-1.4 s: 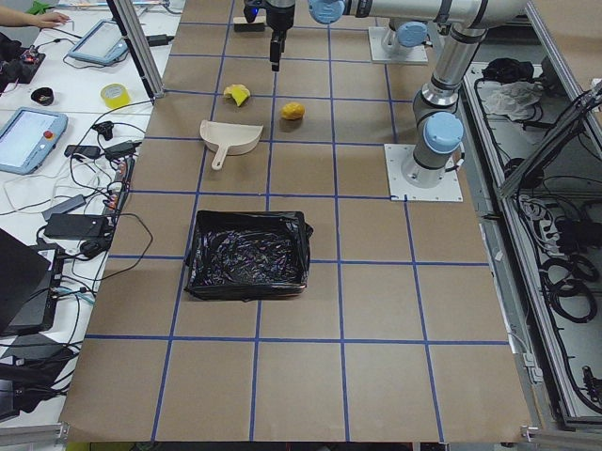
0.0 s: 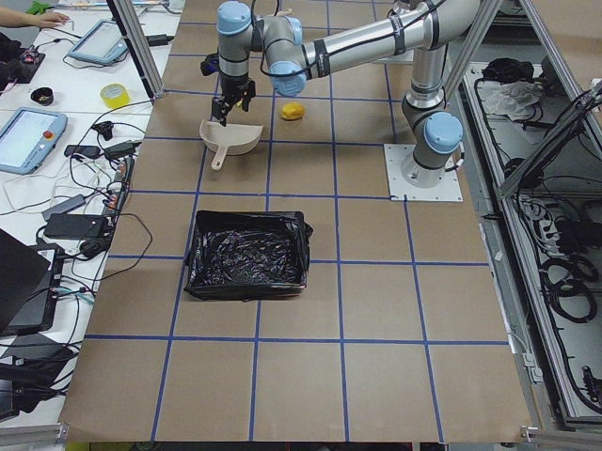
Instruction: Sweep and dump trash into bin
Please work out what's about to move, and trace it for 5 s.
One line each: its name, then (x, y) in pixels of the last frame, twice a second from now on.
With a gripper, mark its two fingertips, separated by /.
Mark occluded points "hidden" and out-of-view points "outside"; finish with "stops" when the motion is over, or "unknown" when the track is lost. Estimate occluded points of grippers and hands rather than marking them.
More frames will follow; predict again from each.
hand brush with black bristles: (256, 23) (256, 23) (256, 23) (256, 23) (256, 23) (257, 24) (256, 25) (253, 32) (250, 39) (247, 49) (244, 65)
robot's left gripper: (225, 125)/(245, 112) (206, 142)/(231, 135) (198, 150)/(223, 147) (206, 155)/(230, 153) (213, 159)/(236, 156) (216, 153)/(238, 150) (221, 153)/(235, 151) (227, 152)/(229, 152) stops
robot's right gripper: outside outside (277, 13)/(271, 3) (277, 17)/(273, 7) (280, 21)/(276, 12) (280, 21)/(278, 15) (282, 21)/(280, 18) (279, 21)/(278, 18) (272, 32)/(272, 29) (272, 52)/(272, 49) (269, 71)/(270, 67)

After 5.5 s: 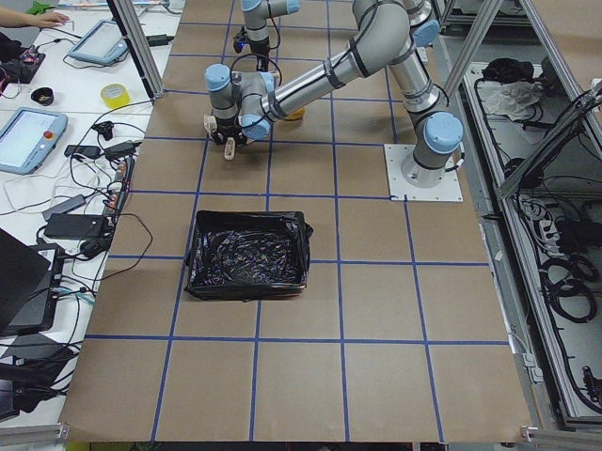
beige dustpan: (234, 131) (234, 131) (234, 131) (234, 131) (245, 134) (257, 138) (270, 140) (277, 139) stops
hand brush with black bristles: (242, 80) hidden hidden hidden hidden hidden (274, 76) hidden hidden hidden (278, 104)
yellow sponge piece: hidden hidden (217, 124) (217, 124) (229, 127) (242, 131) (255, 134) (262, 133) stops
orange bread roll: (293, 111) (293, 111) (293, 111) (293, 111) hidden hidden (293, 111) (292, 113) (291, 120) (289, 127) (289, 131)
robot's left gripper: (233, 150)/(235, 150) (234, 150)/(236, 150) (233, 149)/(235, 149) (233, 150)/(235, 150) (237, 160)/(239, 160) (254, 161)/(256, 161) (272, 160)/(274, 160) (279, 159)/(281, 159) stops
robot's right gripper: (266, 82)/(267, 78) (269, 98)/(270, 94) (268, 113)/(271, 109) (268, 112)/(271, 109) (267, 89)/(269, 85) (280, 75)/(281, 71) (305, 83)/(306, 79) (320, 97)/(321, 92) (318, 108)/(320, 104) (310, 120)/(312, 116) (309, 119)/(311, 115)

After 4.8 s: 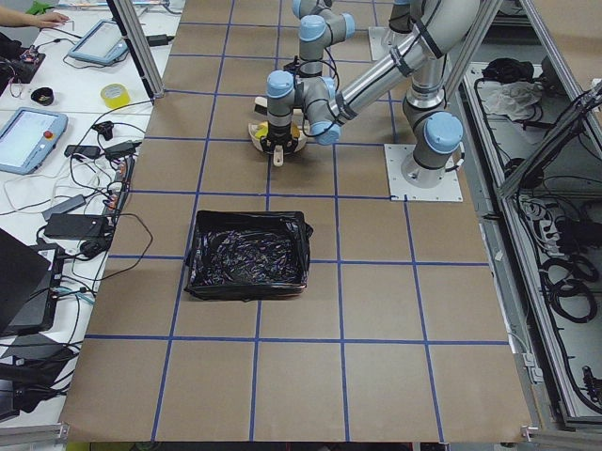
beige dustpan: (277, 138) (275, 140) (271, 142) (255, 135) (240, 128) (233, 141) (235, 173) (242, 222) (248, 237) (253, 239) (250, 234)
hand brush with black bristles: (279, 108) (276, 100) (273, 92) (262, 58) (251, 24) (246, 7) (246, 4) (249, 8) (251, 13) (252, 19) (253, 22)
yellow sponge piece: (262, 133) (260, 135) (256, 137) (243, 132) (229, 127) (224, 144) (225, 183) (234, 225) (240, 250) (244, 267) (249, 275)
orange bread roll: (289, 131) (289, 131) (289, 131) hidden hidden hidden (244, 179) (253, 211) (262, 239) (270, 264) (274, 277)
pale crescent pastry: (268, 128) (266, 130) (263, 131) (247, 124) (231, 116) (223, 132) (222, 170) (235, 214) hidden hidden hidden
robot's left gripper: (278, 158)/(280, 158) (277, 158)/(279, 158) (275, 162)/(277, 162) (269, 158)/(272, 158) (257, 152)/(260, 151) (247, 156)/(250, 155) (259, 200)/(261, 198) (273, 244)/(275, 242) (284, 270)/(287, 269) (269, 254)/(273, 253) (259, 250)/(263, 250)
robot's right gripper: (309, 120)/(311, 117) (307, 116)/(310, 112) (302, 100)/(304, 96) (289, 61)/(290, 57) (276, 22)/(276, 18) (272, 6)/(273, 2) (273, 3)/outside (276, 6)/(277, 3) (275, 14)/(276, 10) (276, 19)/(276, 16) (276, 20)/(277, 17)

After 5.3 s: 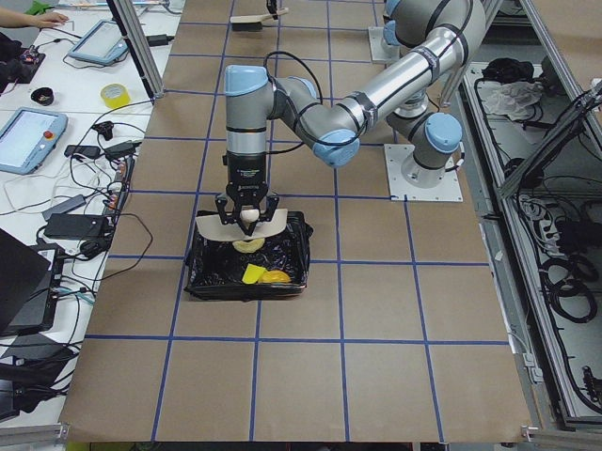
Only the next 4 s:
beige dustpan: (243, 225) (228, 180) (219, 150) (213, 129) (218, 135) (222, 140) stops
robot's left gripper: (247, 238)/(250, 238) (228, 199)/(231, 199) (213, 154)/(216, 154) (215, 148)/(217, 148) (218, 149)/(220, 149) (219, 155)/(222, 155) (214, 149)/(228, 150) (230, 114)/(245, 111) (243, 86)/(261, 77)
robot's right gripper: (277, 21)/(277, 17) (276, 21)/(277, 17) (275, 22)/(276, 12) (271, 12)/(272, 0) outside outside outside outside outside

